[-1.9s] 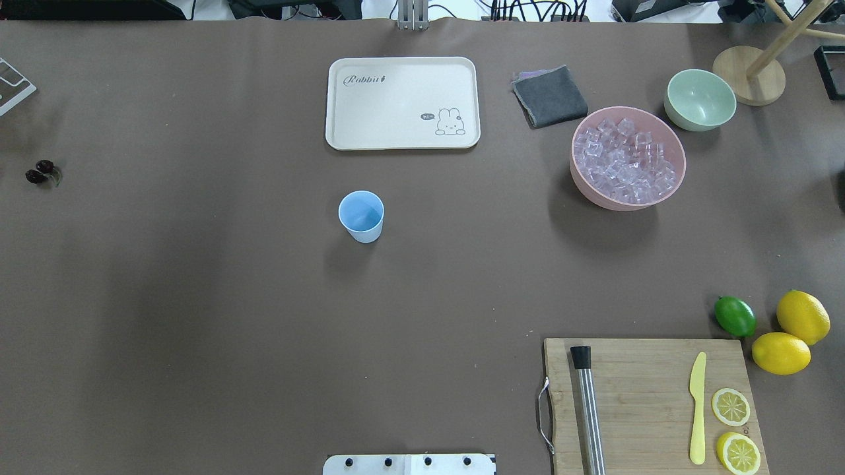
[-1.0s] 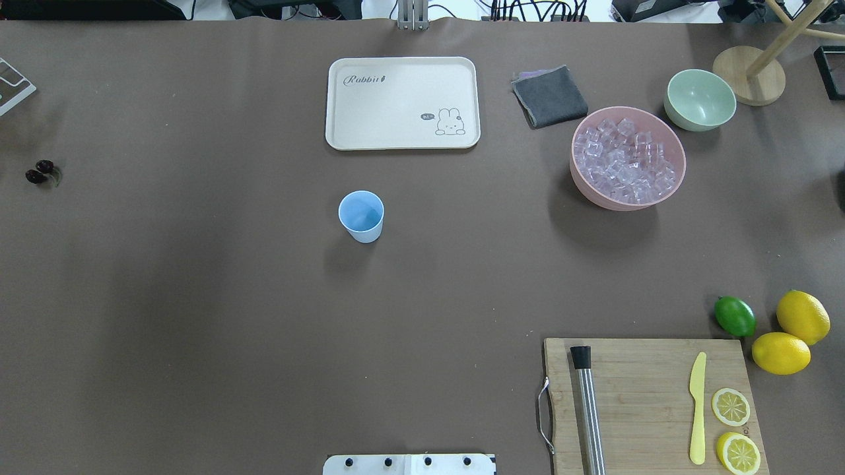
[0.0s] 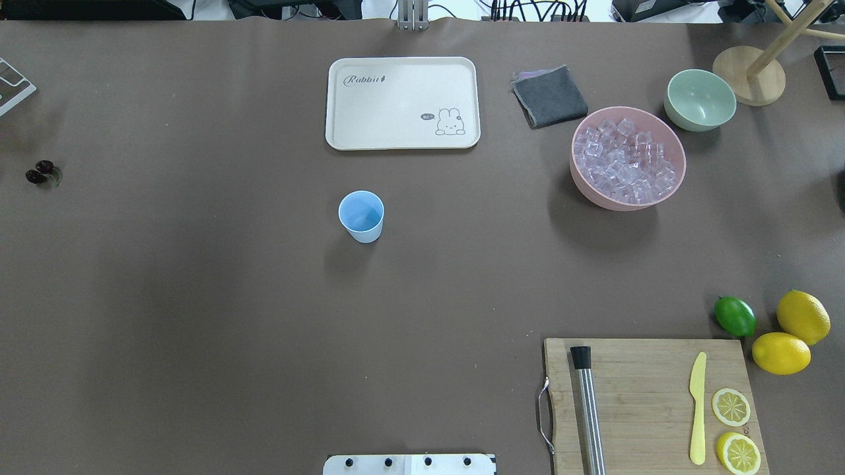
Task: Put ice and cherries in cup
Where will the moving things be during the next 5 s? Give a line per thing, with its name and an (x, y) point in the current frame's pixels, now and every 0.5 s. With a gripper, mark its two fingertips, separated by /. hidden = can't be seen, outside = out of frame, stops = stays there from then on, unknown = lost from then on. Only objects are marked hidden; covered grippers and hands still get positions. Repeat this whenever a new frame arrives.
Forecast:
clear ice cube: (617, 178) (617, 178) (617, 178) (617, 178) (617, 178) (617, 178) (617, 178) (617, 177) (612, 164) (607, 149) (534, 159)
robot's right gripper: outside (705, 90)/(754, 78) (636, 125)/(680, 110) (603, 157)/(644, 144) (602, 178)/(643, 166) (602, 178)/(639, 167) (607, 178)/(631, 171) (611, 176)/(626, 172) (614, 170)/(625, 166) (606, 152)/(618, 149) (514, 126)/(528, 124)

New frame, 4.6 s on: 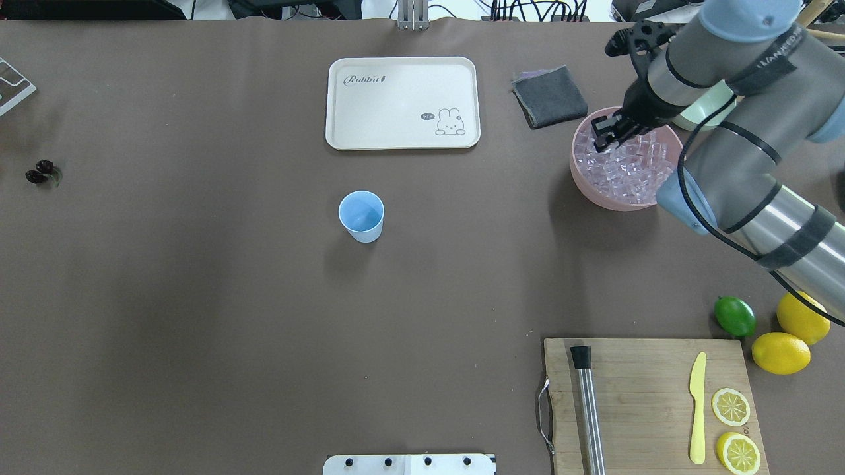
clear ice cube: (606, 148) (525, 160) (443, 173) (362, 186) hidden hidden (362, 222) stops
robot's right gripper: (600, 148)/(612, 145) (500, 126)/(514, 124) (391, 152)/(406, 150) (353, 181)/(367, 179) (349, 197)/(363, 195) (348, 199)/(368, 195) (341, 164)/(394, 156) (463, 94)/(516, 84) (589, 105)/(637, 87) (599, 148)/(642, 127) (610, 165)/(647, 144)

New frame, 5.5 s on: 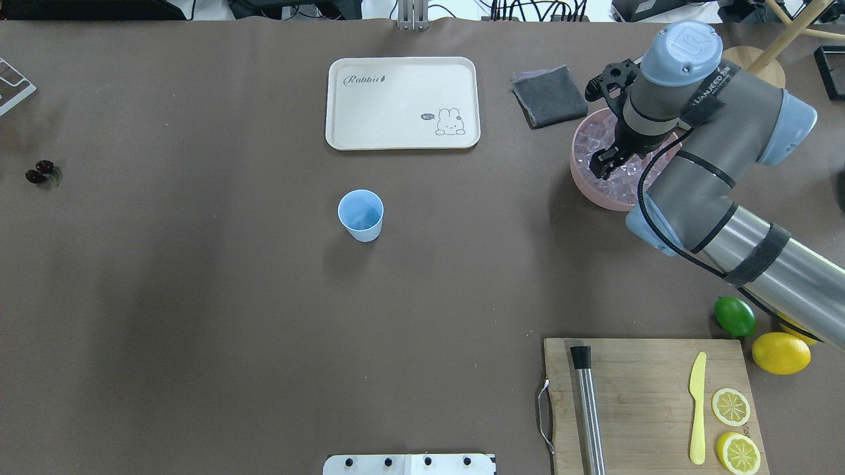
clear ice cube: (607, 182) (607, 182) (607, 181) (607, 170) (591, 153) (546, 129) (400, 159) (359, 197) hidden hidden (364, 218)
robot's right gripper: (605, 173)/(639, 154) (603, 180)/(636, 161) (608, 179)/(630, 166) (611, 174)/(621, 167) (594, 147)/(606, 141) (477, 136)/(491, 132) (372, 171)/(386, 169) (358, 194)/(371, 191) (354, 208)/(369, 205) (343, 182)/(390, 173) (461, 103)/(514, 90)

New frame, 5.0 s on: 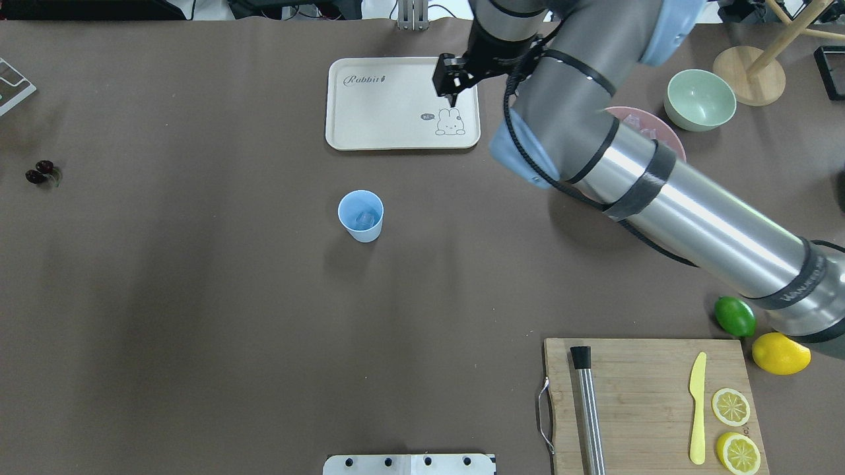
clear ice cube: hidden (605, 168) (605, 168) (605, 168) (605, 168) (605, 168) (605, 168) (605, 167) (605, 162) (588, 148) (526, 142)
robot's right gripper: (452, 103)/(506, 91) (566, 120)/(609, 100) (578, 146)/(618, 123) (589, 150)/(628, 128) (593, 154)/(630, 132) (598, 163)/(634, 142) (602, 166)/(628, 150) (603, 164)/(623, 152) (603, 159)/(615, 152) (587, 147)/(600, 139) (511, 143)/(527, 138)

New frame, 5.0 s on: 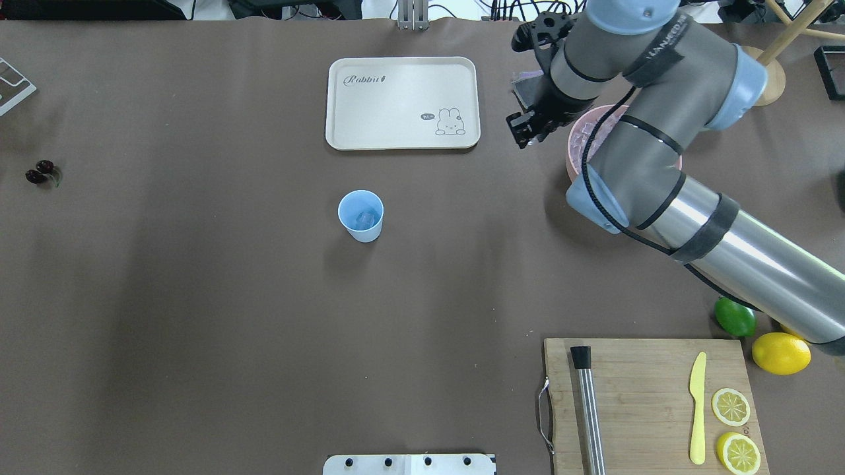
clear ice cube: (532, 141) (434, 164) (374, 186) (357, 201) (362, 210) (367, 216) stops
robot's left gripper: outside outside outside outside outside outside/(31, 152) (11, 137)/(52, 157) (13, 148)/(54, 167) (23, 156)/(61, 174) (38, 165)/(52, 171) (49, 149)/(58, 152)
robot's right gripper: (518, 143)/(533, 137) (404, 168)/(421, 164) (353, 188)/(370, 184) (353, 198)/(372, 193) (337, 203)/(383, 191) (385, 162)/(439, 151) (572, 139)/(620, 121) (721, 143)/(763, 119) (787, 146)/(826, 118) (792, 141)/(832, 112) (797, 138)/(837, 108)

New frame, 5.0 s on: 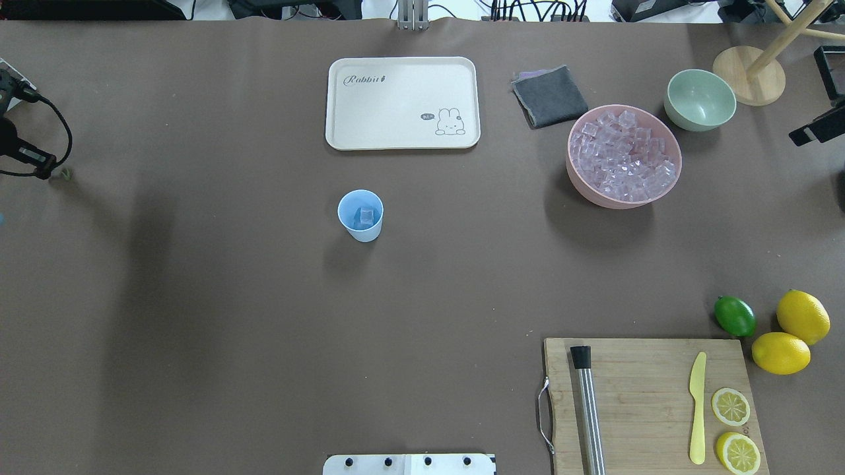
pair of dark cherries: (45, 169) (109, 127) (286, 141) (382, 175) (392, 190) (371, 195) (351, 199) (357, 219) stops
robot's left gripper: (47, 151)/(57, 155) (93, 115)/(103, 116) (259, 121)/(269, 119) (391, 169)/(402, 167) (363, 185)/(373, 184) (341, 184)/(351, 183) (337, 190)/(348, 190) (330, 196)/(366, 194) (261, 178)/(309, 177) (99, 127)/(147, 137) outside
robot's right gripper: (797, 138)/(836, 108) (798, 139)/(837, 110) (805, 147)/outside (817, 152)/outside (819, 148)/outside (816, 143)/outside (813, 141)/outside (814, 140)/outside (814, 142)/outside (840, 145)/outside outside

